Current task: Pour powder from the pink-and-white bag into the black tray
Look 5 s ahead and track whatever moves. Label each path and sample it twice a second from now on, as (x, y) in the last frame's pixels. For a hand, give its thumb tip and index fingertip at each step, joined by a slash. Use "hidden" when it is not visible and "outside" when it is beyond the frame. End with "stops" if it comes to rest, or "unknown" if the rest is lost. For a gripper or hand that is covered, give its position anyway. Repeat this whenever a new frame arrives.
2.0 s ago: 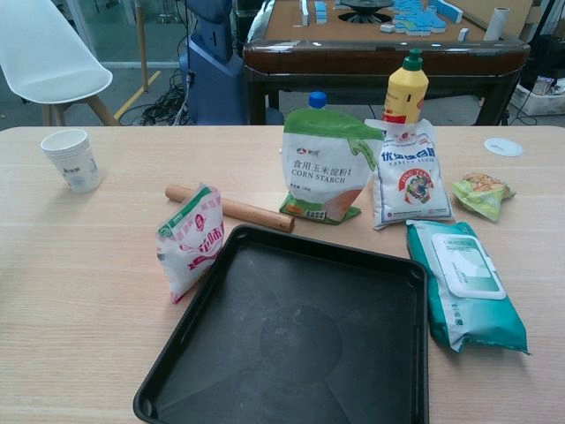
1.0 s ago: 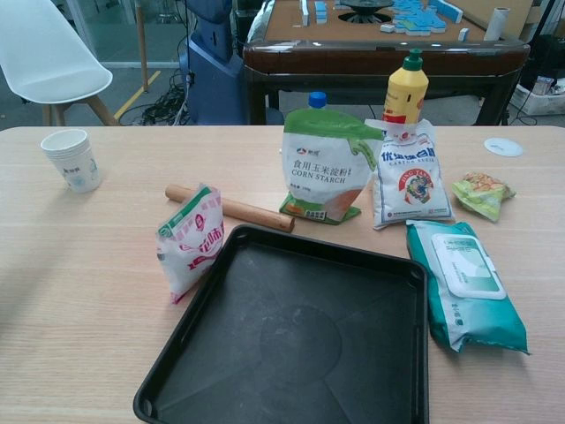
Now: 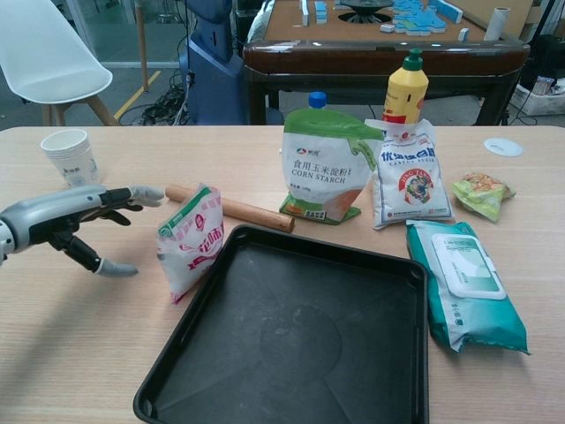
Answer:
pink-and-white bag: (191, 241) (191, 241) (191, 241) (191, 241) (191, 241) (188, 240) (175, 232) (160, 213) (162, 209) (168, 233) (160, 258)
five-fingered robot hand: (136, 271)/(162, 193) (174, 273)/(194, 201) (196, 278)/(208, 206) (208, 278)/(216, 208) (216, 269)/(224, 208) (211, 263)/(214, 206) (195, 254)/(200, 198) (176, 236)/(188, 182) (170, 231)/(199, 183) (174, 248)/(217, 208) (171, 272)/(218, 226)

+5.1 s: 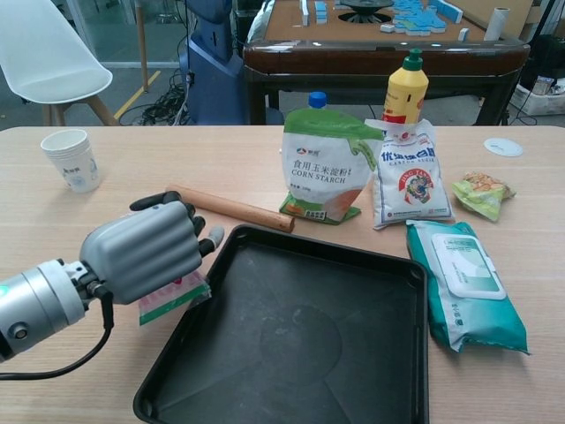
pink-and-white bag: (159, 263) (156, 269) (157, 276) (179, 260) (179, 227) (172, 201) (165, 213) (179, 236) (188, 240) (194, 246) (192, 253)
five-fingered robot hand: (170, 276)/(218, 230) (174, 288)/(225, 238) (177, 296)/(230, 249) (191, 274)/(247, 223) (190, 244)/(233, 192) (185, 222)/(206, 168) (185, 232)/(204, 178) (190, 246)/(211, 180) (197, 246)/(216, 173) (201, 244)/(224, 166) (199, 256)/(230, 168)

